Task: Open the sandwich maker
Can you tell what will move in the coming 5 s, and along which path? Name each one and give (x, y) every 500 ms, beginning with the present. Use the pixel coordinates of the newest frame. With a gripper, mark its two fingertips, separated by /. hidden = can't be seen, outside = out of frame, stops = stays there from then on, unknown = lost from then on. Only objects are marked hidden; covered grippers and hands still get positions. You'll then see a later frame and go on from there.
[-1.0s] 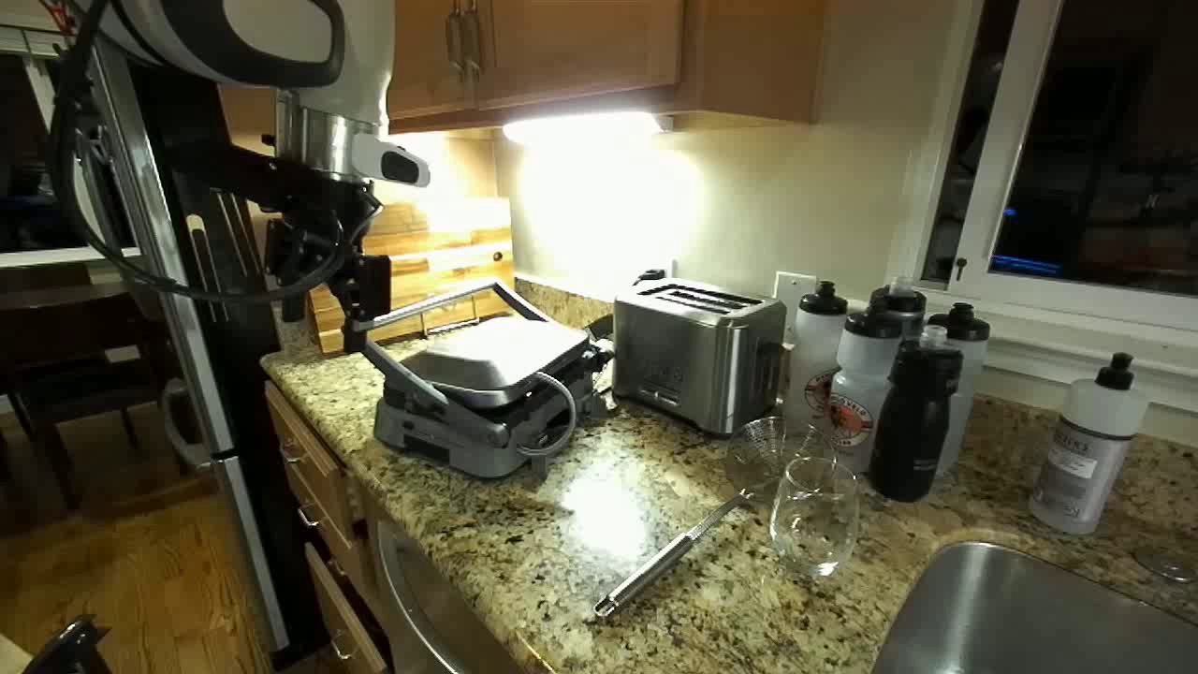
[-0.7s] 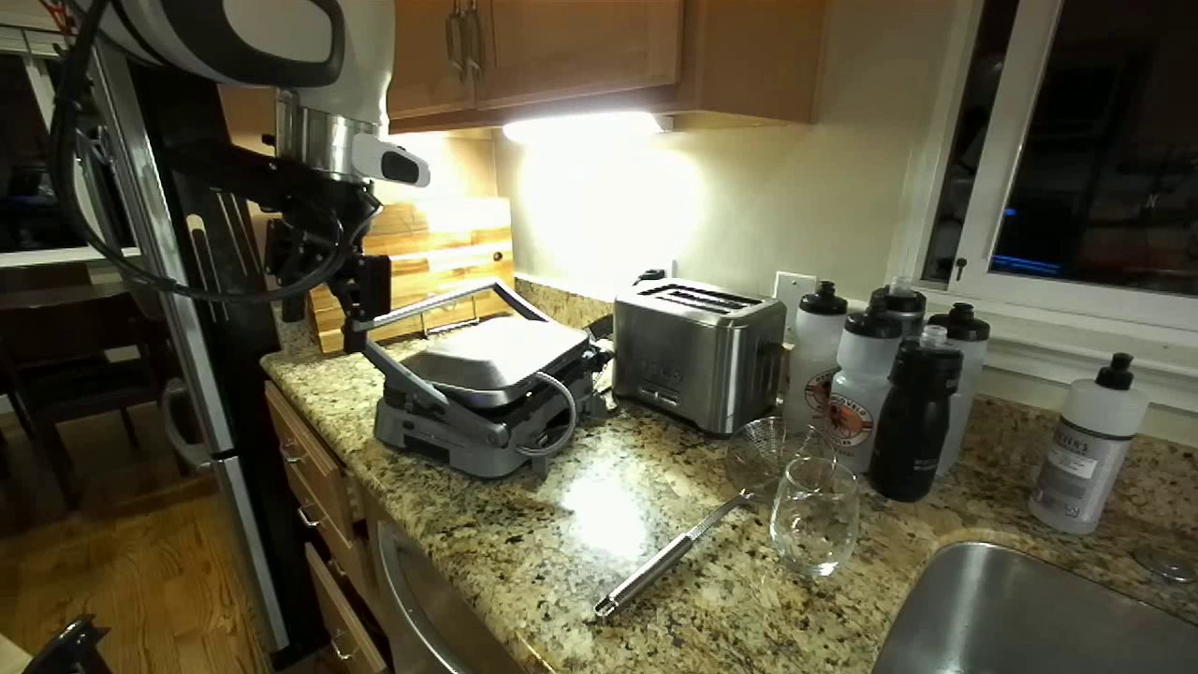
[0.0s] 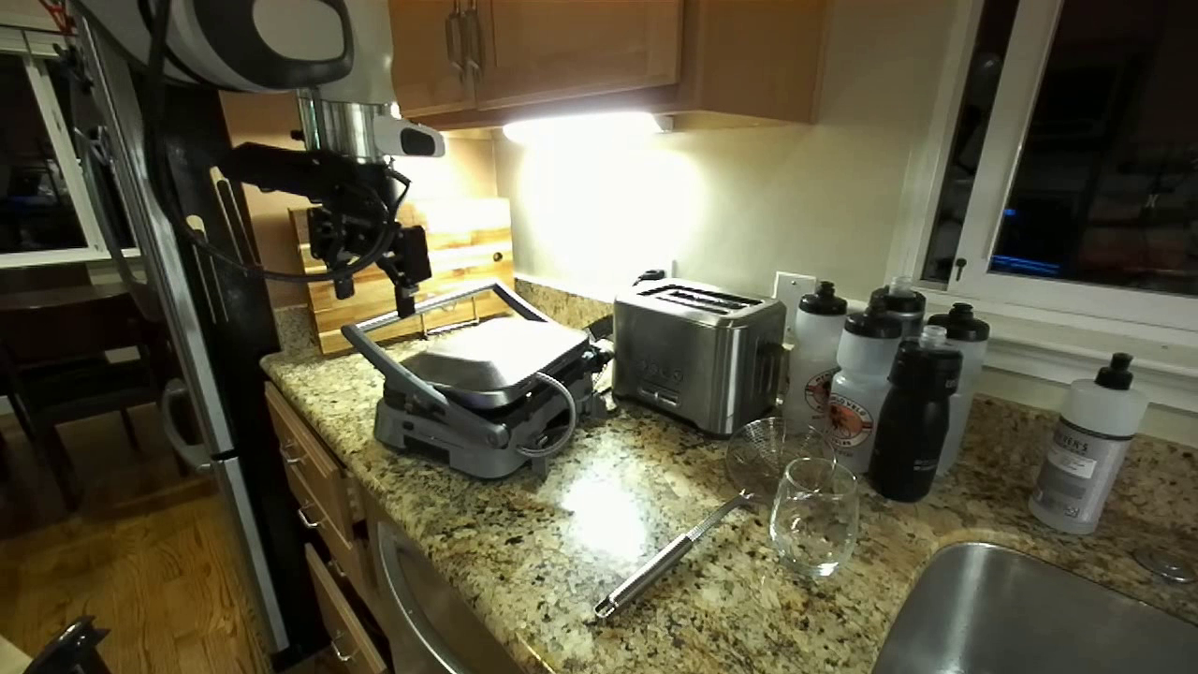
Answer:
silver sandwich maker: (481, 386) (481, 386) (481, 386) (481, 386) (481, 386) (481, 386) (481, 386) (481, 386) (482, 382) (486, 374) (491, 364)
gripper: (403, 315)/(347, 298) (431, 294)/(375, 289) (439, 289)/(385, 286) (445, 278)/(392, 274) (435, 280)/(386, 275) (437, 307)/(391, 301) (440, 311)/(408, 308) (440, 315)/(427, 313) (441, 312)/(429, 310) (455, 280)/(442, 278) (494, 238)/(483, 237)

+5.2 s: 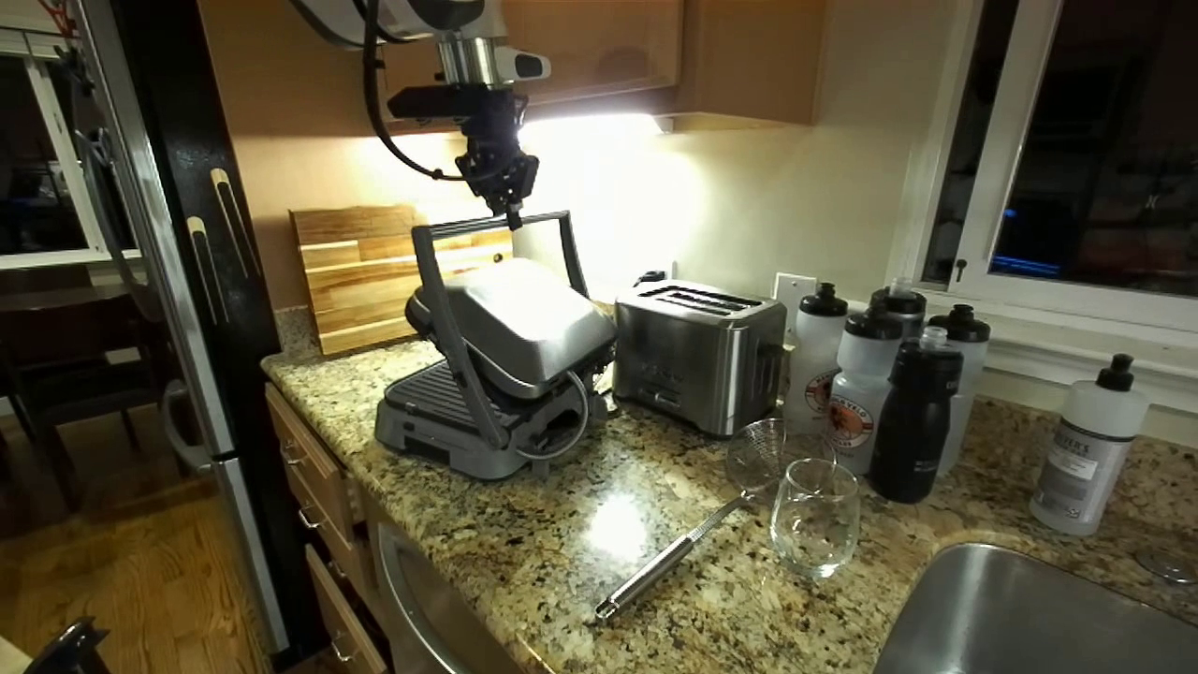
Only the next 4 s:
silver sandwich maker: (494, 359) (501, 356) (506, 356) (510, 357) (515, 360) (523, 365) stops
gripper: (516, 228)/(505, 226) (548, 221)/(536, 220) (547, 220)/(535, 220) (573, 221)/(561, 221) (623, 240)/(609, 239) (659, 277)/(645, 275) (653, 289)/(639, 287) (644, 298)/(618, 291) (661, 266)/(617, 260)

